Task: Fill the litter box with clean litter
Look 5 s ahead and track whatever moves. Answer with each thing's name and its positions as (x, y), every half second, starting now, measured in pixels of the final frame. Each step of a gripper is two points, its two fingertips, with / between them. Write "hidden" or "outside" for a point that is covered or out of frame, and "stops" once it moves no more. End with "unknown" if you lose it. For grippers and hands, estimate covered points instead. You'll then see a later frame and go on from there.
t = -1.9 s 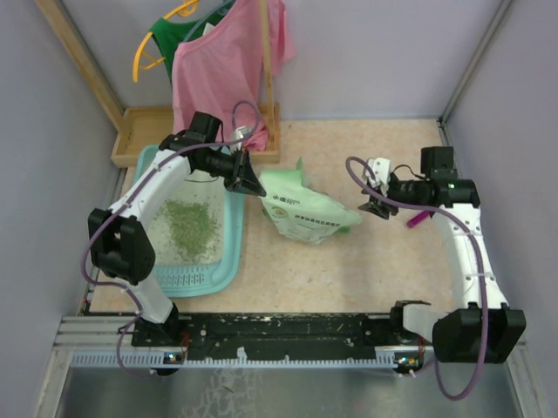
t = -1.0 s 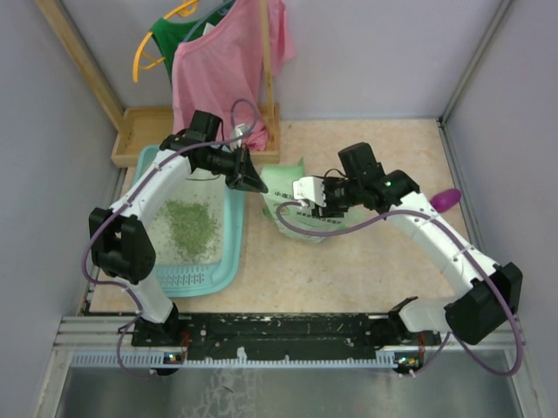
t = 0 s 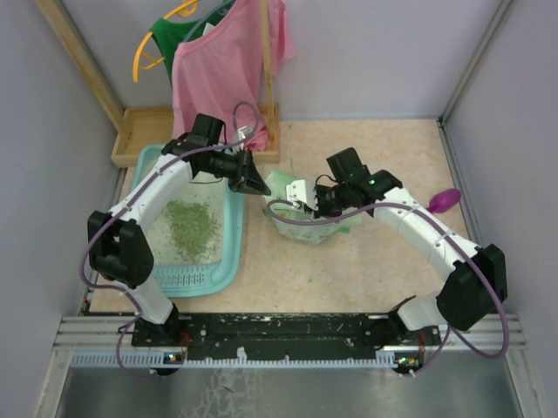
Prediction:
robot's left gripper: (270, 193)/(270, 193) (253, 158)/(262, 167) (271, 185)/(279, 199) (296, 196)/(301, 213) (298, 199)/(303, 224) (300, 215)/(300, 231) (300, 217)/(300, 217) (297, 216)/(297, 216) (295, 205)/(295, 205) (289, 198)/(289, 198) (290, 196)/(290, 196)
robot's right gripper: (311, 213)/(311, 212) (311, 212)/(311, 211) (303, 213)/(303, 213) (307, 218)/(307, 218) (308, 223)/(308, 222) (310, 218)/(310, 218) (321, 220)/(322, 212) (326, 222)/(327, 212) (339, 218)/(342, 210) stops

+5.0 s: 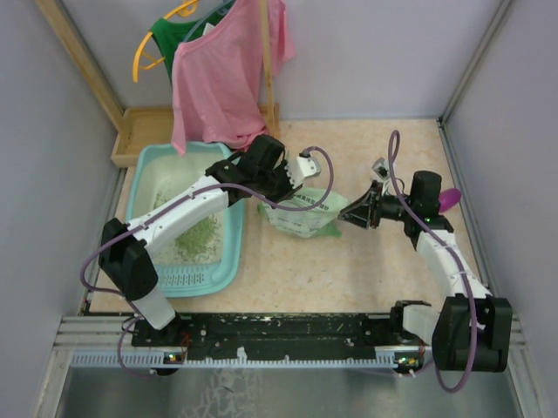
robot's right gripper: (339, 214)/(341, 211) (338, 211)/(338, 210) (343, 178)/(343, 177) (347, 188)/(357, 178) (343, 202)/(347, 195) (343, 201)/(343, 201) (347, 188)/(347, 188) (348, 200)/(348, 200) (362, 198)/(368, 192) (348, 227)/(353, 210) (328, 220)/(330, 205)

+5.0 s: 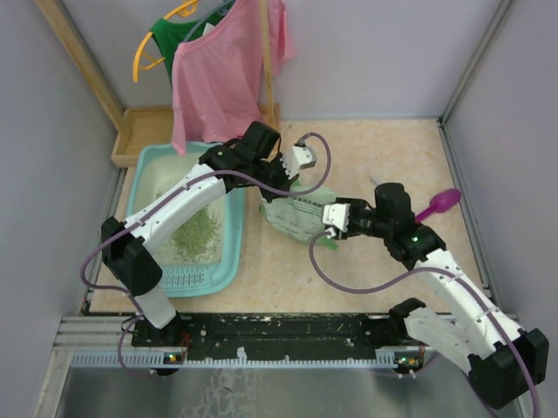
robot's left gripper: (287, 195)/(287, 195) (288, 194)/(288, 194) (287, 196)/(287, 196) (288, 196)/(288, 196) (288, 195)/(288, 195) (288, 195)/(288, 195) (278, 168)/(288, 196) (298, 189)/(303, 217) (309, 190)/(312, 214) (308, 202)/(308, 206) (304, 197)/(304, 197)
robot's right gripper: (327, 219)/(329, 204) (323, 206)/(326, 190) (318, 201)/(322, 178) (315, 218)/(318, 196) (319, 209)/(323, 188) (319, 207)/(319, 206) (324, 210)/(324, 209) (323, 211)/(323, 211) (323, 212)/(323, 211) (324, 212)/(324, 212) (328, 207)/(328, 206)

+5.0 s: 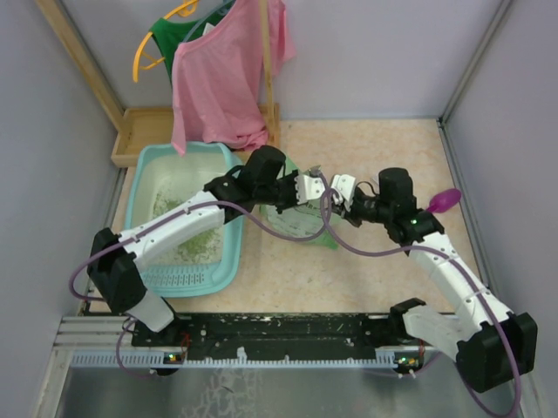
light green litter bag: (301, 204) (302, 205) (303, 206) (303, 207) (303, 207) (303, 207) (300, 209) (284, 216) stops
robot's left gripper: (304, 196)/(304, 196) (304, 193)/(304, 193) (299, 186)/(299, 186) (298, 186)/(298, 186) (297, 186)/(297, 186) (297, 178)/(299, 185) (301, 152)/(313, 182) (307, 143)/(314, 157) (306, 145)/(318, 170) (299, 156)/(316, 179) (309, 120)/(322, 133)
robot's right gripper: (329, 207)/(329, 206) (337, 207)/(337, 207) (359, 199)/(365, 191) (380, 197)/(390, 190) (388, 176)/(396, 171) (386, 185)/(394, 180) (387, 187)/(395, 182) (388, 190)/(395, 185) (388, 192)/(395, 187) (390, 188)/(398, 182) (388, 193)/(395, 188)

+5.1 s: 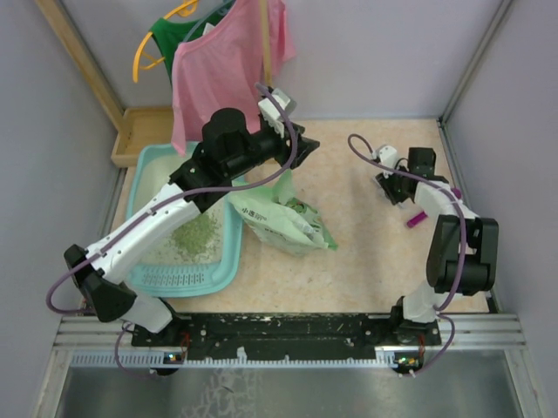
black and white bag clip: (389, 192) (389, 192) (384, 192) (386, 176) (381, 171) (366, 183) (360, 186) (359, 184) stops
robot's left gripper: (305, 129)/(318, 142) (296, 130)/(310, 141) (293, 131)/(308, 144) (295, 134)/(315, 153) (289, 141)/(308, 158) (309, 145)/(312, 156) (331, 154)/(326, 166) (352, 152)/(348, 158) (358, 155)/(354, 159) (356, 160)/(356, 160) (349, 159)/(349, 159)
robot's right gripper: (387, 195)/(394, 190) (383, 201)/(392, 194) (388, 187)/(389, 186) (390, 178)/(390, 178) (387, 178)/(387, 178) (374, 188)/(374, 188) (372, 184)/(372, 184) (371, 184)/(371, 184) (370, 184)/(371, 184) (371, 183)/(371, 183) (373, 179)/(377, 171)

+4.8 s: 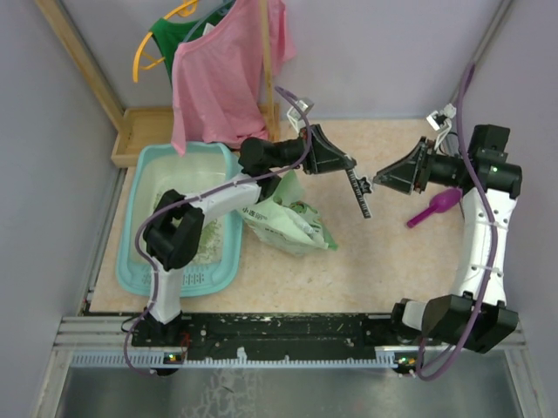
black and white bag clip: (359, 186) (352, 176) (351, 182) (355, 183) (356, 182) (357, 180) (357, 180) (357, 181) (357, 181) (351, 184) (346, 189)
robot's left gripper: (354, 162)/(354, 162) (348, 152)/(348, 152) (349, 158)/(349, 158) (354, 159)/(354, 159) (356, 159)/(354, 162) (355, 161)/(355, 161) (355, 161)/(355, 161) (355, 162)/(355, 162) (355, 161)/(354, 163) (347, 148)/(342, 165) (315, 122)/(327, 146)
robot's right gripper: (373, 178)/(376, 173) (363, 198)/(367, 187) (364, 186)/(369, 175) (359, 184)/(361, 180) (360, 182)/(363, 178) (360, 182)/(363, 176) (360, 180)/(363, 175) (363, 179)/(367, 172) (364, 177)/(366, 174) (366, 183)/(368, 179) (360, 178)/(360, 177)

